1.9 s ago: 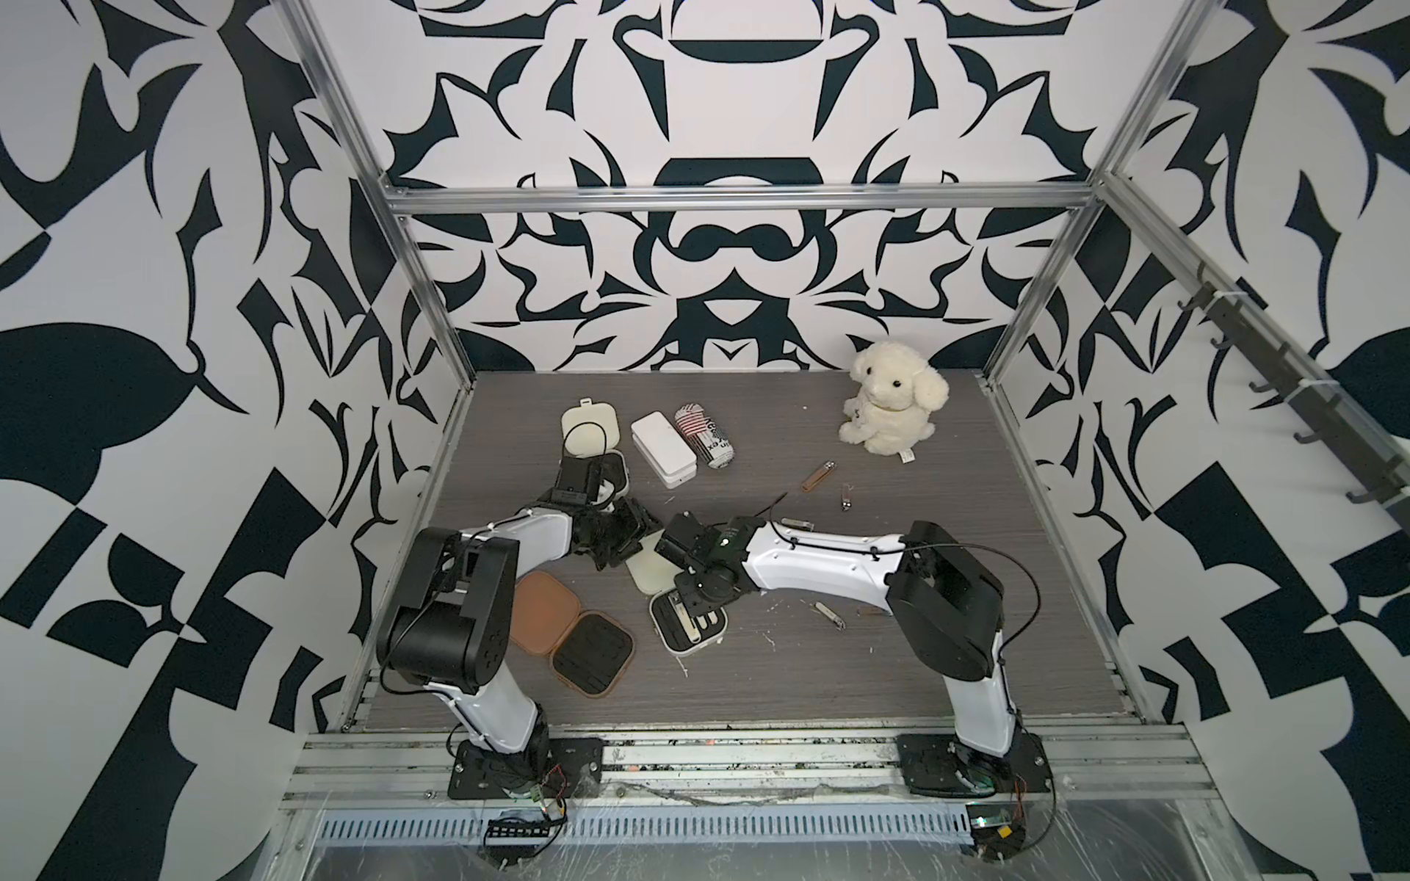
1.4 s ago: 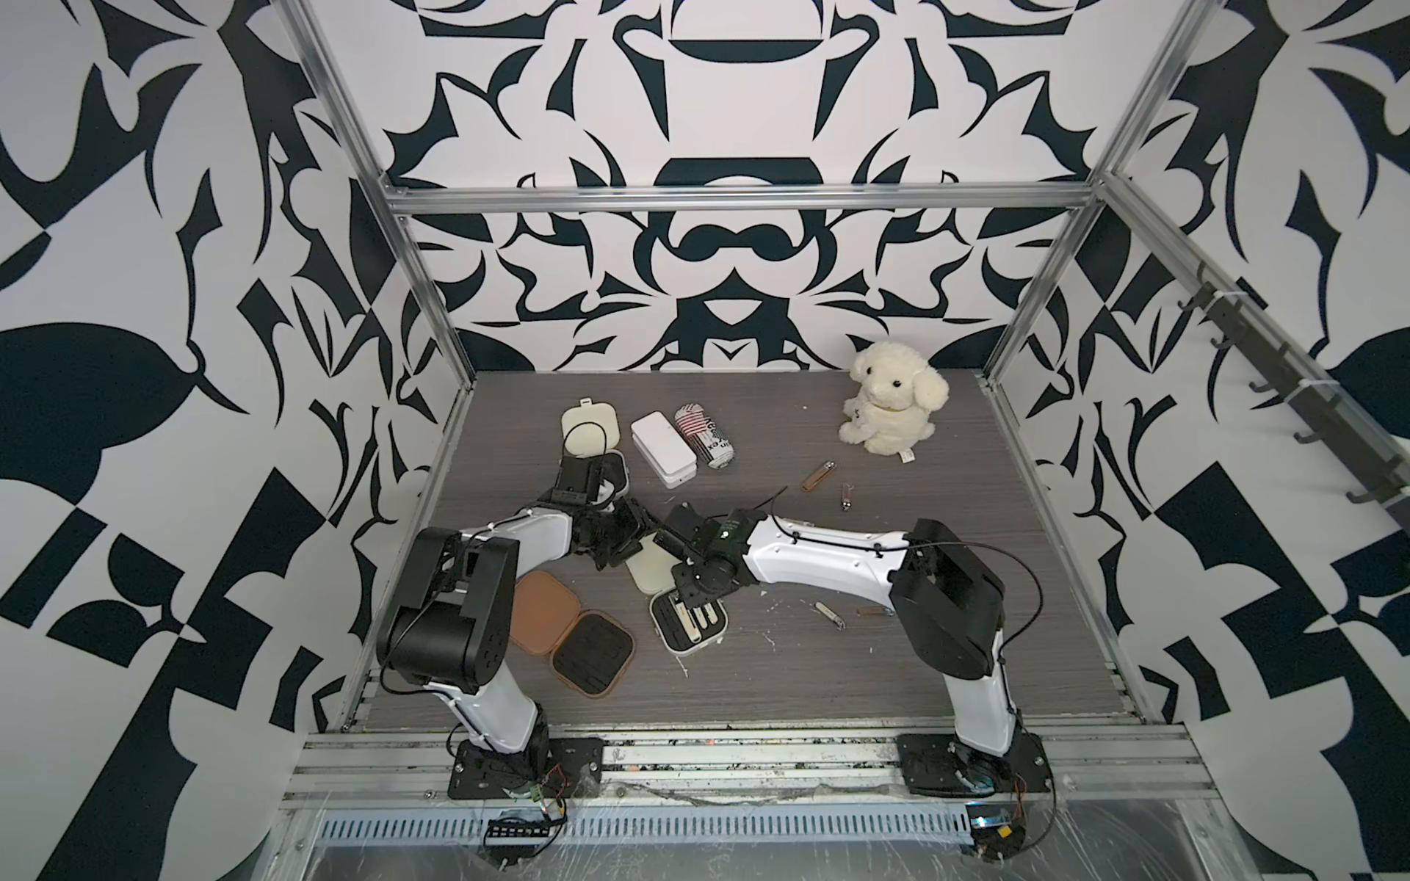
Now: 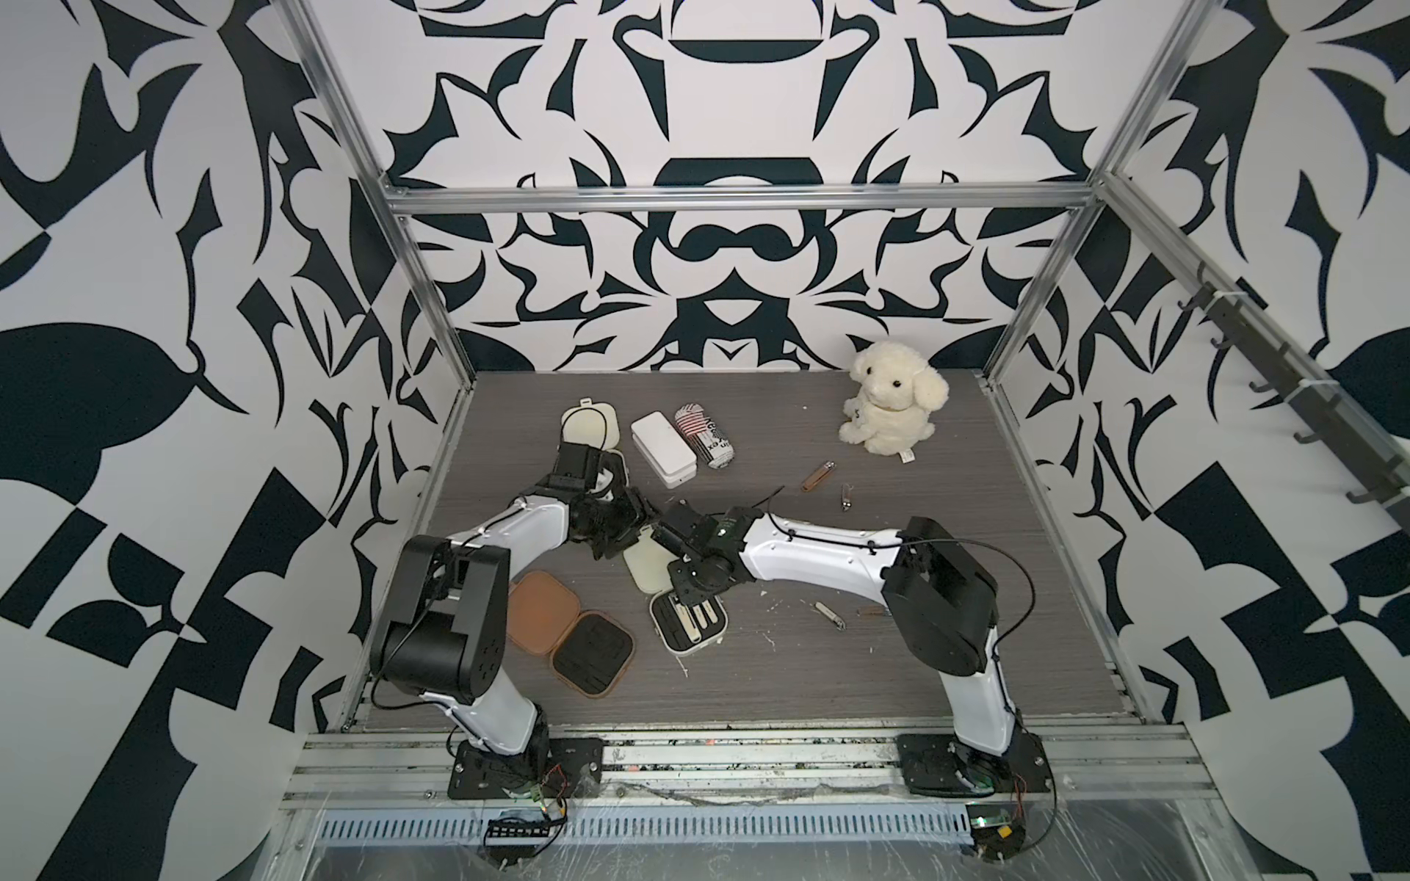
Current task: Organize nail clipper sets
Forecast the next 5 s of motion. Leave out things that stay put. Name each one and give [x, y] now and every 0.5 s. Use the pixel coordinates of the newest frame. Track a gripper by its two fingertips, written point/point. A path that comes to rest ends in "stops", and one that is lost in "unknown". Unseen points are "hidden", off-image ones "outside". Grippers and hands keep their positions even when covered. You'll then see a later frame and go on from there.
cream manicure case with orange label: [672, 590] [672, 590] [672, 590] [672, 590] [672, 590] [673, 590] [674, 590] [679, 588] [694, 566] stops
small cream nail clipper: [698, 617] [698, 617] [698, 617] [698, 617] [698, 617] [698, 617] hidden hidden hidden [714, 575] hidden
robot's left gripper: [638, 537]/[662, 515] [607, 531]/[634, 503] [609, 539]/[634, 511] [610, 537]/[634, 508] [613, 538]/[636, 509] [621, 541]/[642, 512] [631, 541]/[649, 512] [635, 538]/[652, 509] [661, 531]/[677, 506] [683, 552]/[700, 528] [692, 569]/[710, 548]
robot's right gripper: [684, 585]/[691, 582] [678, 584]/[684, 581] [683, 595]/[686, 594] [683, 598]/[686, 597] [681, 595]/[682, 594] [674, 584]/[686, 578] [718, 670]/[731, 662] [712, 650]/[724, 645] [720, 627]/[732, 624] [735, 595]/[747, 594] [748, 576]/[762, 576]

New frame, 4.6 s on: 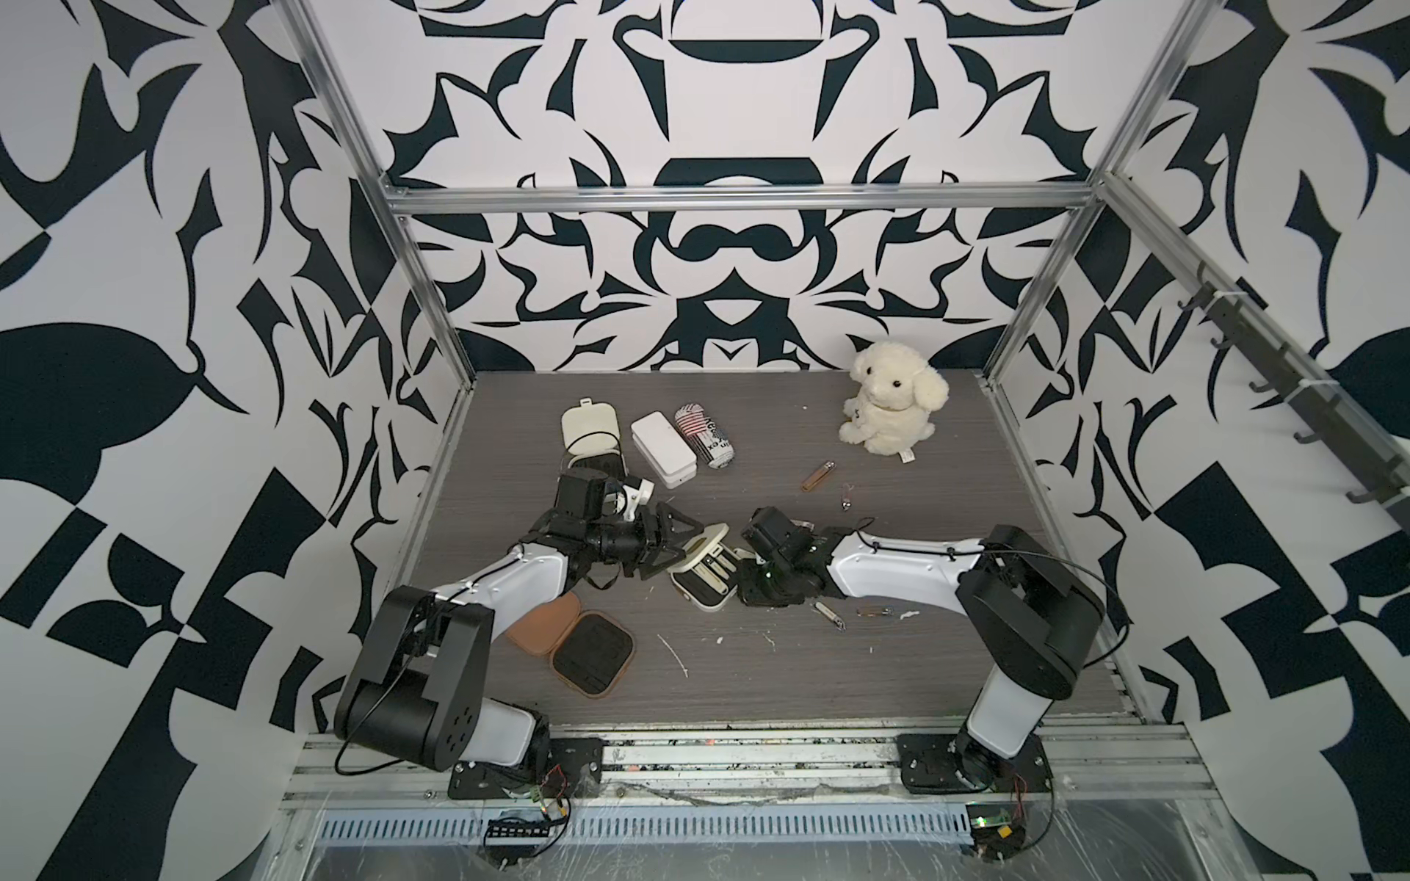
robot's left gripper: [686, 555]/[704, 530] [691, 571]/[709, 549] [692, 568]/[710, 547] [692, 568]/[710, 547] [679, 538]/[706, 517] [647, 551]/[683, 538] [657, 567]/[687, 557] [666, 580]/[692, 569] [660, 582]/[694, 571] [646, 581]/[682, 568] [651, 576]/[683, 564]
robot's right gripper: [736, 591]/[748, 590] [754, 573]/[768, 573] [732, 577]/[747, 578] [720, 578]/[735, 580] [718, 576]/[732, 579] [709, 571]/[723, 574] [706, 570]/[720, 572] [707, 551]/[721, 555] [706, 554]/[723, 557] [713, 563]/[733, 563] [703, 559]/[722, 560]

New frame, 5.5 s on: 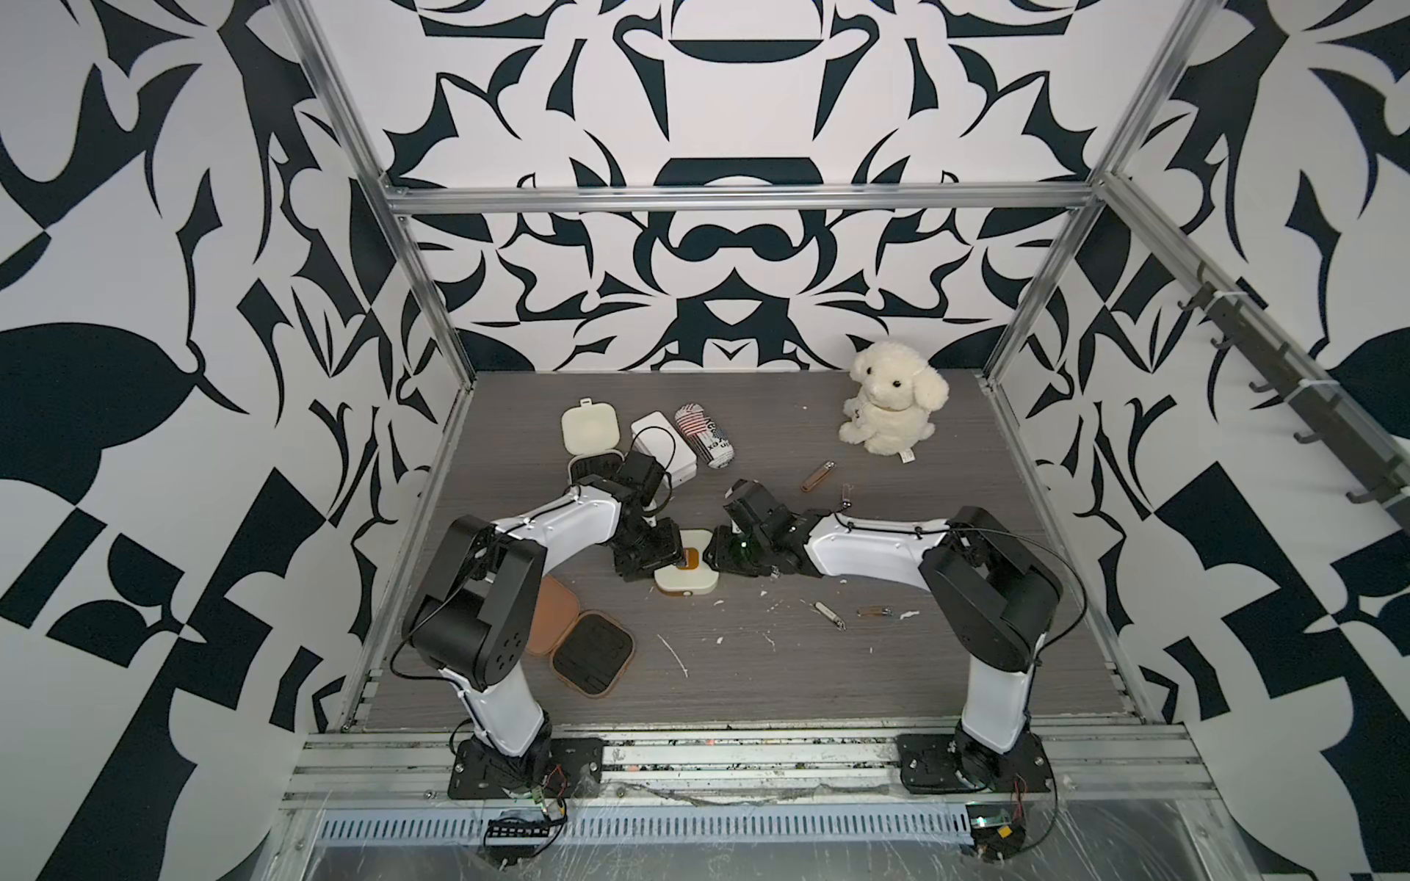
cream manicure case with orange label: [687, 562] [683, 557] [679, 551] [679, 551] [678, 550] [668, 543] [643, 529] [616, 522] stops
brown manicure case: [564, 632] [564, 632] [564, 632] [564, 632] [564, 632] [564, 632] [564, 632] [564, 632] [564, 632] [567, 632] [599, 625]
robot's left gripper: [653, 574]/[684, 563] [655, 570]/[683, 559] [651, 566]/[679, 555] [646, 565]/[679, 552] [601, 532]/[638, 512] [573, 531]/[608, 504] [565, 529]/[598, 501] [562, 535]/[594, 507] stops
robot's right gripper: [700, 556]/[716, 557] [697, 552]/[712, 555] [692, 546]/[706, 550] [694, 561]/[713, 563] [699, 566]/[726, 560] [679, 579]/[705, 562] [649, 561]/[672, 541] [620, 569]/[638, 554] [614, 618]/[632, 601] [601, 634]/[618, 617] [645, 627]/[651, 620]

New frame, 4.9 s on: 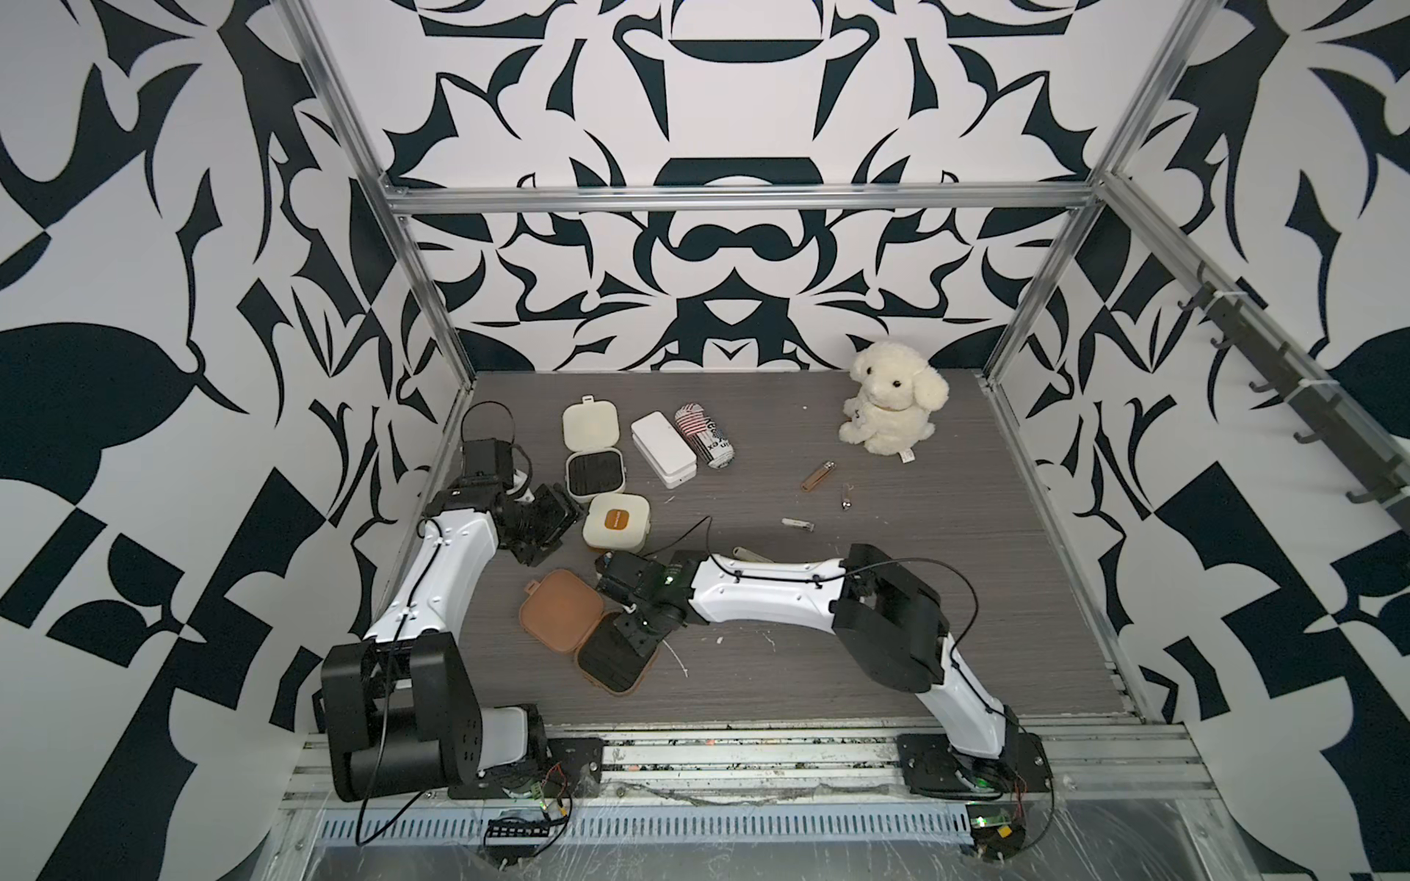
brown manicure case: [588, 630] [665, 595] stops
robot's left gripper: [561, 541]/[586, 512] [599, 542]/[626, 516] [600, 538]/[627, 512] [603, 526]/[631, 501] [611, 543]/[637, 518] [615, 546]/[641, 521] [616, 550]/[642, 525] [615, 551]/[641, 526] [610, 549]/[637, 523] [604, 543]/[632, 517] [594, 560]/[624, 535]
robot's right gripper: [631, 629]/[637, 622] [702, 607]/[713, 597] [695, 530]/[719, 519] [777, 490]/[805, 486] [793, 474]/[821, 478] [797, 461]/[826, 468] [804, 469]/[826, 475] [794, 479]/[803, 480] [742, 489]/[751, 487] [751, 583]/[760, 577] [760, 628]/[769, 622]

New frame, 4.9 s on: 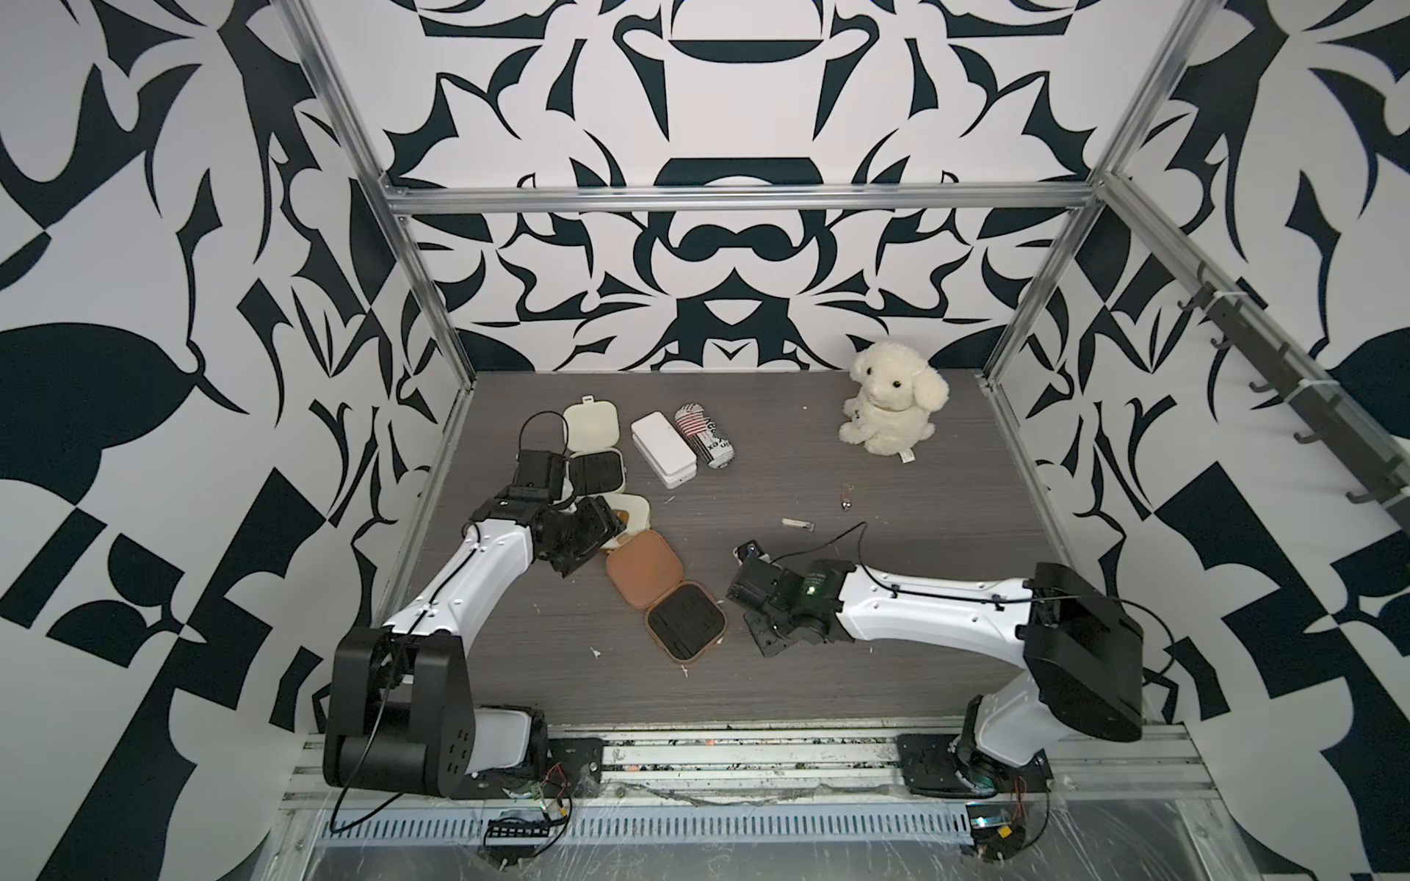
cream manicure case with orange label: [619, 520] [619, 520] [619, 520] [619, 520] [620, 519] [626, 511] [637, 493] stops
robot's left gripper: [594, 551]/[624, 526] [603, 590]/[632, 568] [606, 588]/[632, 567] [607, 577]/[638, 551] [593, 551]/[626, 516] [613, 542]/[638, 504] [612, 519]/[635, 483] [615, 530]/[643, 505] [635, 549]/[662, 527] [630, 569]/[657, 547] [632, 563]/[660, 541]
robot's right gripper: [763, 624]/[772, 618] [754, 632]/[762, 626] [748, 634]/[758, 627] [739, 631]/[754, 620] [741, 628]/[756, 617] [741, 627]/[757, 616] [740, 623]/[757, 613] [744, 619]/[759, 610] [737, 620]/[751, 612] stops

